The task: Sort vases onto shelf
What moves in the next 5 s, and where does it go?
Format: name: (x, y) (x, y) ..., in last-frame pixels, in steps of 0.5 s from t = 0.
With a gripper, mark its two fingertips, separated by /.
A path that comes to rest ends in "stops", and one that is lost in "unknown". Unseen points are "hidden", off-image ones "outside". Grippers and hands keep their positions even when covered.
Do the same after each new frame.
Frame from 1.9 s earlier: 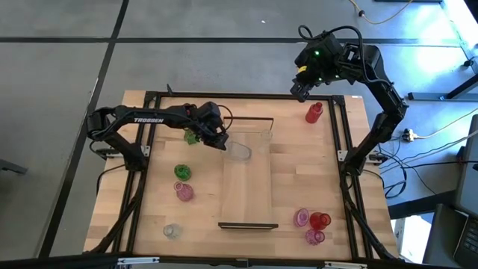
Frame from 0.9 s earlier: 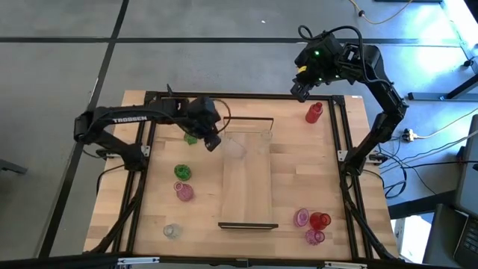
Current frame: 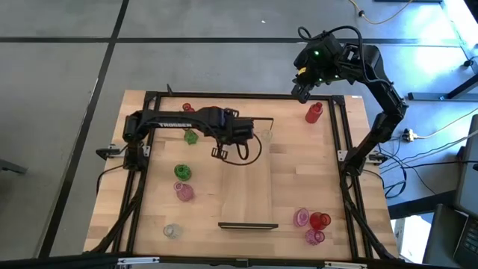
tapered green glass vase: (190, 134) (190, 134) (190, 134) (190, 134) (190, 134) (190, 134) (188, 134) (178, 131) stops
robot's left gripper: (229, 136)/(229, 137) (231, 135)/(230, 137) (235, 133)/(235, 135) (235, 138)/(235, 138) (234, 141)/(234, 142) (234, 138)/(234, 138) (236, 138)/(236, 138) (227, 132)/(227, 132) (199, 146)/(199, 146) (196, 139)/(195, 146) (197, 139)/(191, 148)
robot's right gripper: (294, 81)/(296, 77) (294, 81)/(296, 77) (294, 81)/(296, 77) (294, 81)/(296, 77) (294, 81)/(296, 77) (294, 81)/(296, 77) (294, 81)/(296, 77) (294, 81)/(296, 77) (294, 80)/(296, 77) (285, 96)/(287, 92) (284, 99)/(285, 96)

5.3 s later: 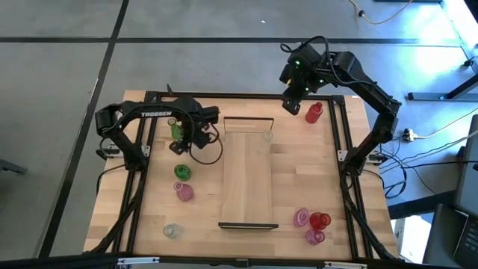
clear glass vase: (196, 149) (199, 146) (204, 140) (208, 135) (208, 134) (208, 132) (208, 131) (209, 128) stops
robot's left gripper: (194, 146)/(187, 153) (201, 138)/(193, 146) (204, 128)/(198, 137) (198, 121)/(200, 131) (200, 134)/(203, 142) (209, 137)/(211, 146) (209, 143)/(210, 151) (207, 136)/(209, 144) (205, 132)/(207, 140) (200, 129)/(203, 137) (200, 127)/(203, 135)
robot's right gripper: (282, 99)/(283, 96) (281, 100)/(282, 96) (282, 98)/(283, 95) (265, 98)/(266, 94) (242, 105)/(243, 102) (253, 95)/(254, 92) (259, 96)/(260, 92) (262, 100)/(263, 97) stops

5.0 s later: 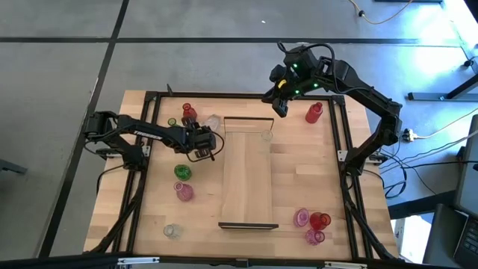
clear glass vase: (211, 126) (212, 124) (212, 119) (212, 116) (212, 126) (219, 146) (227, 156) (232, 153) (234, 151) stops
robot's left gripper: (200, 127)/(203, 135) (204, 135)/(206, 138) (204, 133)/(204, 134) (208, 129)/(209, 130) (204, 142)/(204, 143) (211, 157)/(212, 157) (219, 161)/(220, 161) (227, 154)/(228, 153) (228, 151)/(230, 149) (231, 149)/(233, 147) (229, 145)/(231, 144)

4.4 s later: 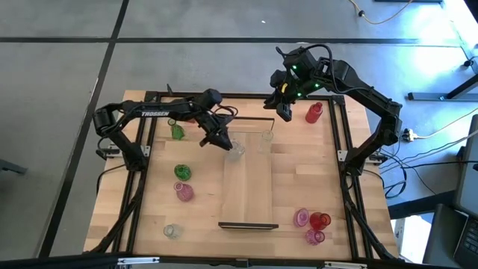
clear glass vase: (235, 149) (235, 149) (235, 149) (236, 148) (238, 146) (241, 145) (241, 144) stops
robot's left gripper: (230, 149)/(232, 147) (230, 147)/(232, 145) (224, 159)/(225, 159) (227, 157)/(227, 157) (228, 150)/(228, 150) (232, 143)/(232, 143) (231, 149)/(231, 149) (234, 141)/(234, 141) (234, 144)/(234, 144) (236, 142)/(236, 142) (239, 140)/(239, 140)

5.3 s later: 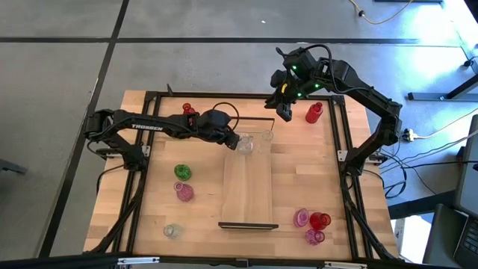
tapered green glass vase: hidden hidden hidden (176, 130) hidden (176, 130) (176, 130) (176, 130) (176, 131) (177, 135) (184, 140)
robot's left gripper: (240, 139)/(240, 139) (236, 151)/(236, 151) (238, 147)/(238, 147) (240, 141)/(240, 141) (221, 128)/(221, 128) (183, 114)/(183, 114) (164, 105)/(170, 110) (165, 113)/(170, 117) (167, 119)/(172, 123) (170, 125)/(171, 126) (178, 134)/(179, 135)
robot's right gripper: (265, 107)/(266, 104) (265, 107)/(266, 104) (266, 108)/(267, 105) (266, 108)/(267, 105) (265, 107)/(266, 104) (252, 93)/(253, 90) (249, 90)/(250, 87) stops

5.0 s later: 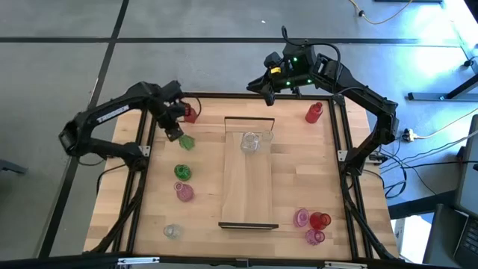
tapered green glass vase: (184, 140) (212, 142) (226, 149) (234, 146) (244, 137) (243, 139) (245, 146) (245, 146) (245, 146) (245, 148) (248, 149)
robot's left gripper: (178, 134)/(179, 135) (200, 137)/(200, 138) (214, 144)/(215, 145) (221, 142)/(221, 143) (234, 132)/(234, 133) (235, 135)/(235, 136) (235, 137)/(235, 138) (235, 136)/(235, 138) (235, 135)/(235, 138) (232, 131)/(234, 135) (222, 121)/(224, 125)
robot's right gripper: (247, 89)/(248, 87) (244, 92)/(246, 89) (244, 93)/(245, 91) (244, 124)/(246, 114) (237, 142)/(239, 126) (234, 144)/(235, 132) (233, 149)/(233, 145) (233, 149)/(233, 145) (233, 148)/(233, 144) (233, 148)/(233, 145) (238, 146)/(239, 143)

